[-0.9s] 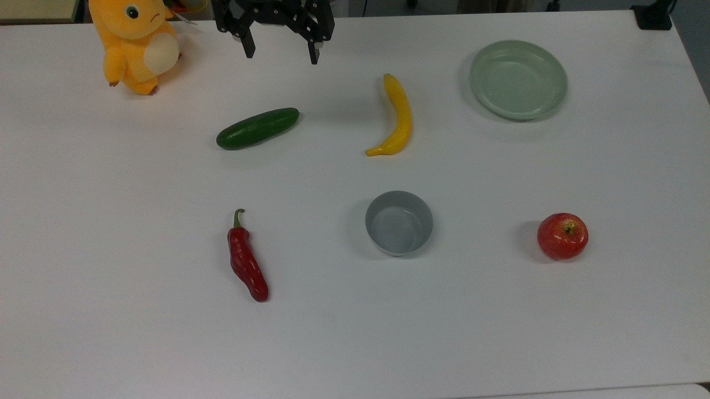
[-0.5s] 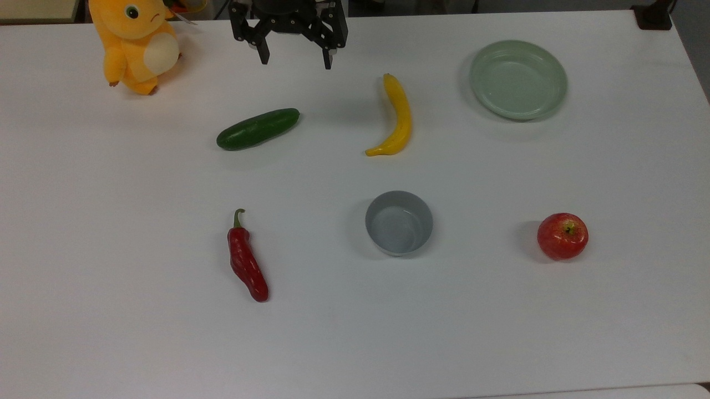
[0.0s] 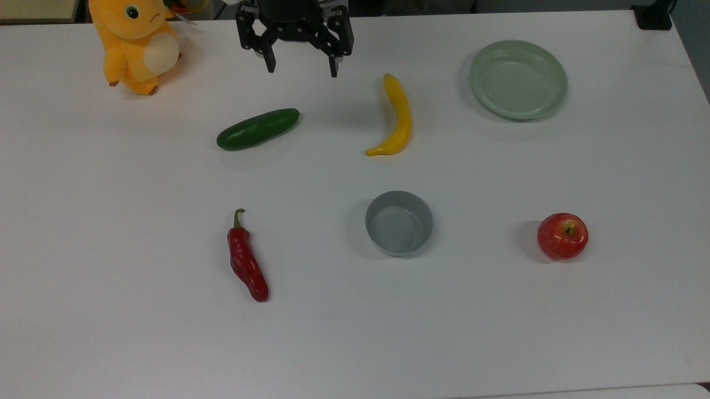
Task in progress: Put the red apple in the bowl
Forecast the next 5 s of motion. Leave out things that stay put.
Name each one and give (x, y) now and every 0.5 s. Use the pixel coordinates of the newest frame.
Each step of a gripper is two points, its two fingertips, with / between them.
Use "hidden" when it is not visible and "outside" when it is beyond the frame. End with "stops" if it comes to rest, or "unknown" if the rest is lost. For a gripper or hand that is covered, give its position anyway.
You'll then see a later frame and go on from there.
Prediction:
red apple: (562, 236) (562, 236) (562, 236) (562, 236) (562, 236) (562, 236) (562, 236) (560, 235) (561, 236) (570, 231) (497, 202)
gripper: (275, 68)/(333, 72) (383, 89)/(438, 102) (479, 137)/(531, 154) (502, 173)/(556, 190) (518, 203)/(571, 217) (534, 207)/(590, 218) (536, 223)/(591, 230) (540, 231)/(583, 237) (541, 232)/(583, 237) (552, 228)/(599, 233) (471, 196)/(519, 206)

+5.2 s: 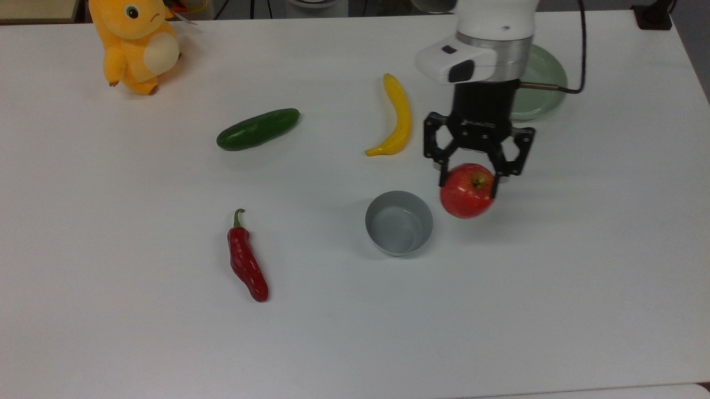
red apple: (467, 191) (413, 191) (398, 202) (408, 218) (408, 223) stops
gripper: (444, 184)/(490, 195) (394, 184)/(435, 196) (380, 195)/(418, 208) (389, 212)/(428, 222) (391, 219)/(433, 229) (386, 216)/(437, 227) (362, 170)/(416, 181) (354, 75)/(412, 82) (341, 65)/(397, 72) (324, 75)/(379, 82) (319, 72)/(374, 79)

